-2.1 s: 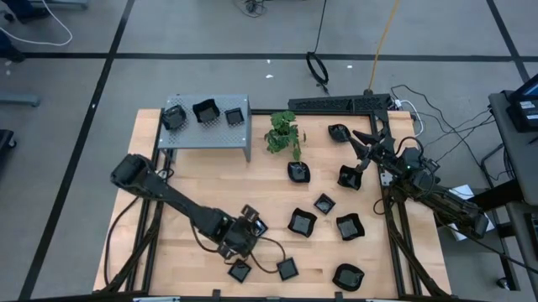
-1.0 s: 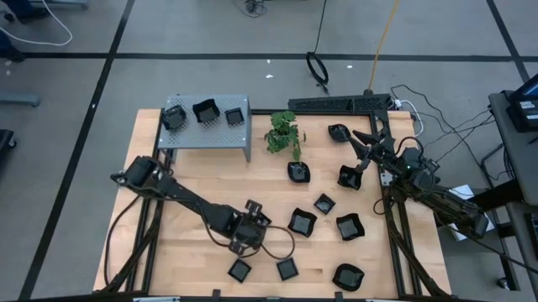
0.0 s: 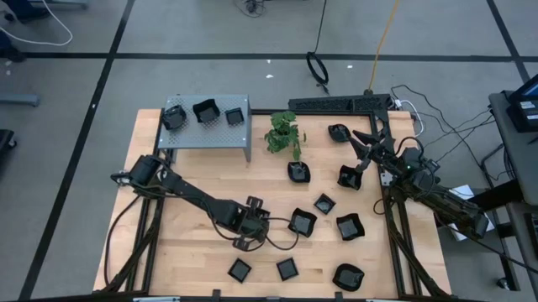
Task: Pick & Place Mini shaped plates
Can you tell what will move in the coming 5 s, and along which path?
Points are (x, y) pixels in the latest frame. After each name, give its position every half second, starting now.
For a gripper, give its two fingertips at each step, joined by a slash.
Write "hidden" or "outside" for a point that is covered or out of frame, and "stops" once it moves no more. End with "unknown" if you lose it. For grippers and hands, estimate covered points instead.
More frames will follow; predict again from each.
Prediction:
small black square plate: hidden hidden (250, 146) (240, 118) (237, 108) hidden hidden hidden (235, 117) stops
robot's left gripper: (258, 221)/(256, 227) (260, 222)/(260, 222) (260, 169)/(260, 169) (243, 123)/(243, 123) (238, 115)/(238, 116) (235, 115)/(235, 116) (236, 118)/(236, 118) (235, 116)/(237, 121) (239, 124)/(244, 132) (238, 203)/(239, 211) (228, 237)/(233, 242)

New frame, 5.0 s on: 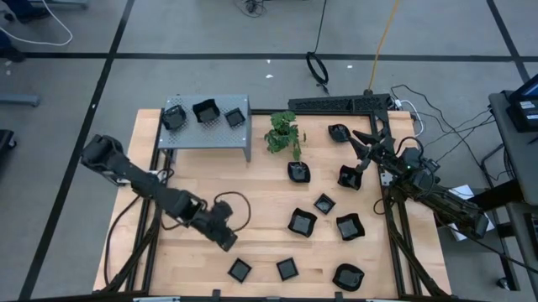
small black square plate: (240, 270) (240, 270) (240, 270) (244, 260) (255, 236) (258, 179) (250, 151) (243, 171) (237, 191) (234, 200) (233, 207)
robot's left gripper: (228, 237)/(233, 242) (230, 258)/(235, 262) (232, 261)/(237, 266) (235, 263)/(237, 264) (248, 245)/(248, 245) (257, 160)/(257, 161) (245, 168)/(245, 168) (229, 195)/(230, 195) (230, 188)/(233, 191) (232, 200)/(232, 207) (231, 207)/(229, 212)

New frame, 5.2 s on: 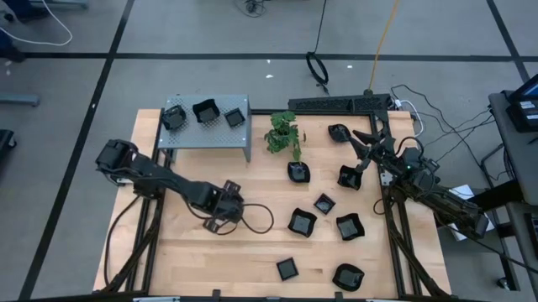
small black square plate: (233, 210) (235, 211) (236, 213) (240, 211) (253, 200) (261, 154) hidden hidden hidden hidden hidden
robot's left gripper: (232, 206)/(229, 210) (231, 205)/(229, 209) (234, 203)/(232, 207) (239, 205)/(239, 205) (261, 202)/(261, 202) (267, 158)/(267, 158) (245, 122)/(246, 122) (239, 116)/(240, 116) stops

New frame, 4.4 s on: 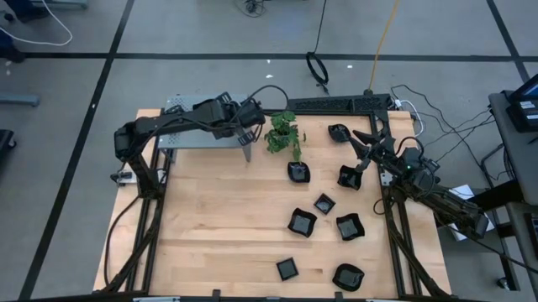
robot's left gripper: (239, 114)/(239, 114) (239, 115)/(239, 115) (239, 116)/(239, 116) (240, 117)/(240, 118) (234, 117)/(235, 118) (234, 114)/(236, 118) (240, 113)/(245, 119) (246, 159)/(248, 164) (232, 158)/(234, 164) (204, 162)/(207, 166) (213, 163)/(216, 169)

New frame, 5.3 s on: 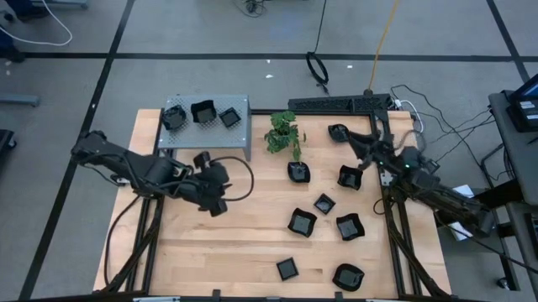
black leaf-shaped plate: (298, 172) (298, 172) (298, 172) (298, 172) (298, 172) (298, 172) (298, 172) (289, 176) (259, 190) (236, 196) (237, 194)
robot's left gripper: (231, 178)/(232, 184) (236, 173)/(239, 179) (240, 175)/(242, 180) (266, 185)/(266, 191) (267, 180)/(268, 186) (252, 181)/(253, 187) (234, 171)/(234, 177) stops
robot's right gripper: (350, 134)/(352, 130) (330, 144)/(332, 140) (312, 174)/(313, 167) (310, 180)/(312, 173) (304, 187)/(305, 180) (293, 186)/(294, 179) (292, 181)/(293, 176) (281, 185)/(281, 185) (244, 209)/(244, 209) (236, 205)/(235, 202) (251, 216)/(249, 208)

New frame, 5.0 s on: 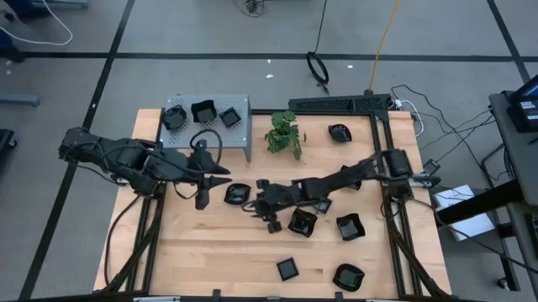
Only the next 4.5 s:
black wavy-edged plate: (302, 222) (302, 222) (302, 222) (302, 222) (302, 222) (304, 224) (300, 225) (285, 223) (267, 221) (250, 219)
robot's right gripper: (250, 215)/(248, 207) (287, 221)/(285, 212) (301, 207)/(303, 199) (298, 211)/(298, 202) (300, 215)/(300, 207) (298, 219)/(298, 214) (294, 216)/(294, 216) (262, 215)/(262, 215) (241, 209)/(241, 207) (260, 215)/(259, 208)

